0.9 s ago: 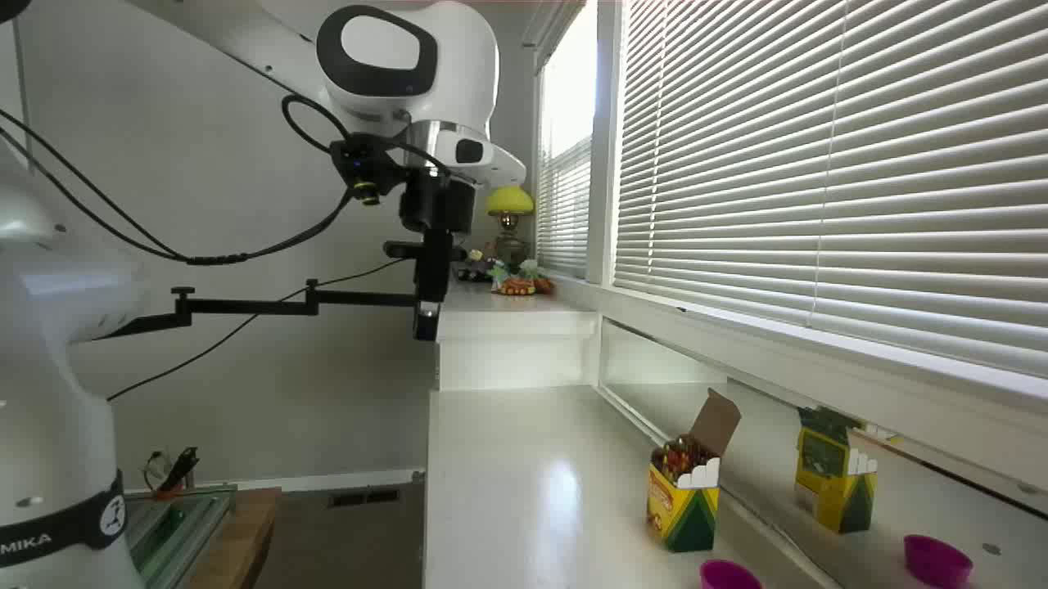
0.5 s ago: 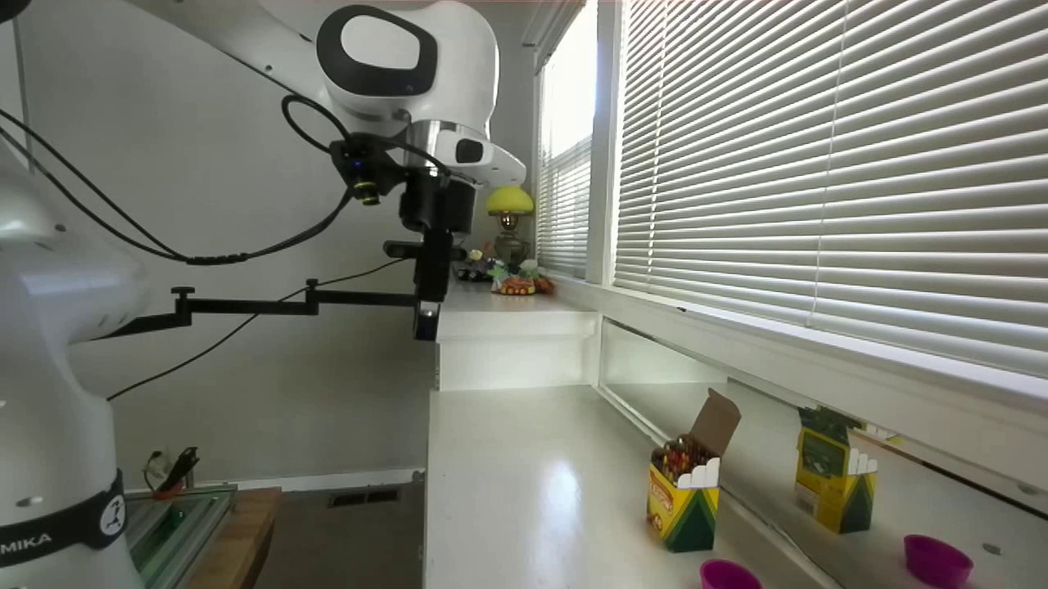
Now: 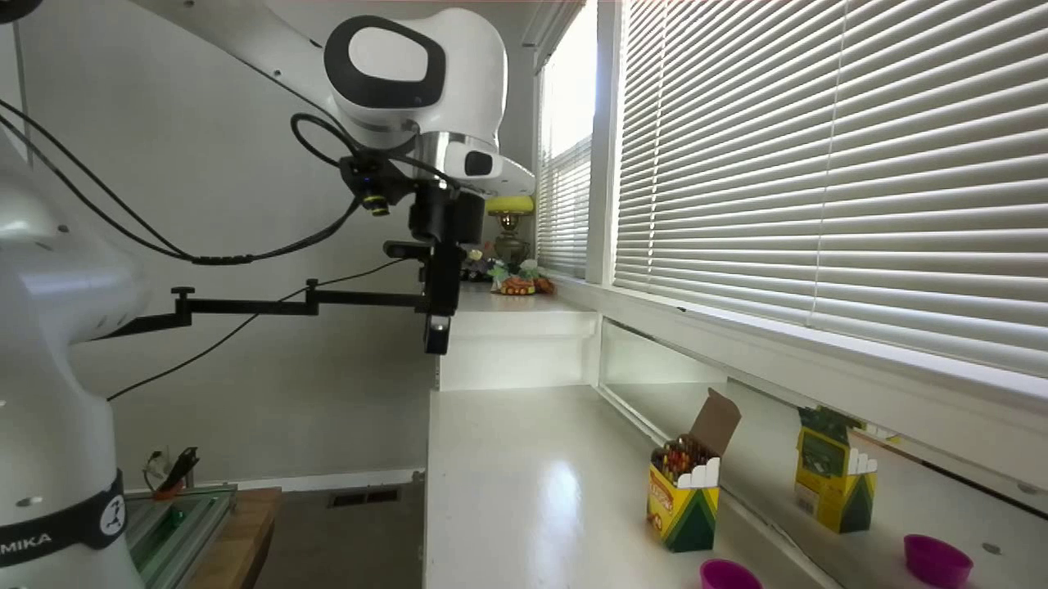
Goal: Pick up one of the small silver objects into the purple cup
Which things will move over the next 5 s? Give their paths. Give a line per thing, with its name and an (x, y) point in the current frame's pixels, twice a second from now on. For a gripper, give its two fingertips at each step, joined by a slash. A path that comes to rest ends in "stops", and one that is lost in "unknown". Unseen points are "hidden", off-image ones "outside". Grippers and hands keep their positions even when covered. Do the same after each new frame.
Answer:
gripper: (438, 354)/(436, 344) (492, 426)/(494, 394) (559, 506)/(567, 458) (579, 565)/(592, 508) outside/(602, 537) outside/(602, 542) outside/(603, 563) outside/(611, 572) outside/(613, 576) outside/(619, 587) outside/(609, 587)

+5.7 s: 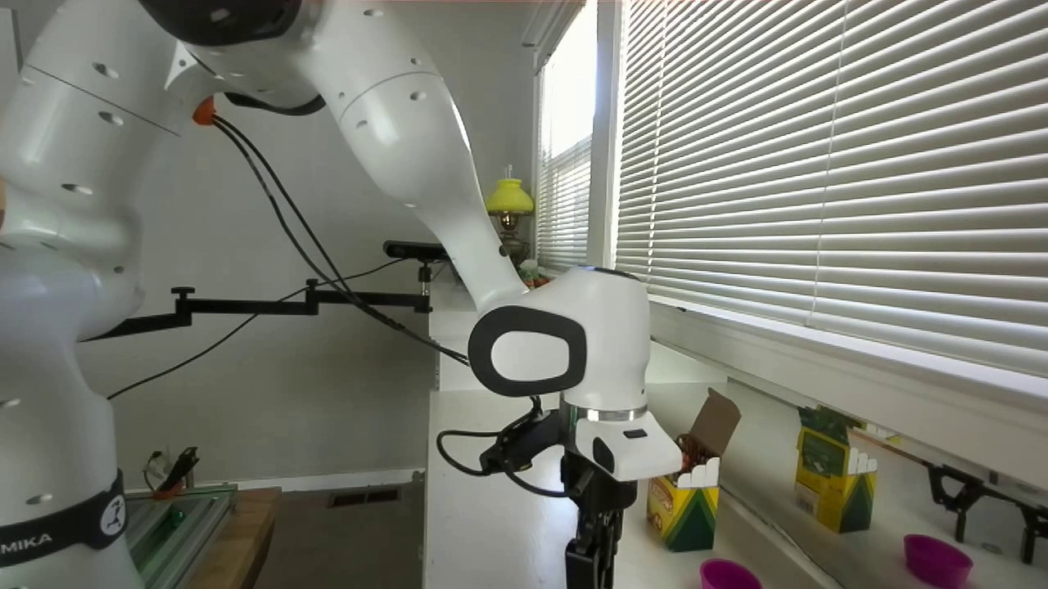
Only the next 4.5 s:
gripper: outside/(603, 587) outside outside (628, 546)/(631, 535) (685, 515)/(688, 504) (717, 544)/(720, 532) (731, 566)/(734, 553) (732, 580)/(739, 554) (725, 562)/(739, 516) (692, 518)/(697, 477)

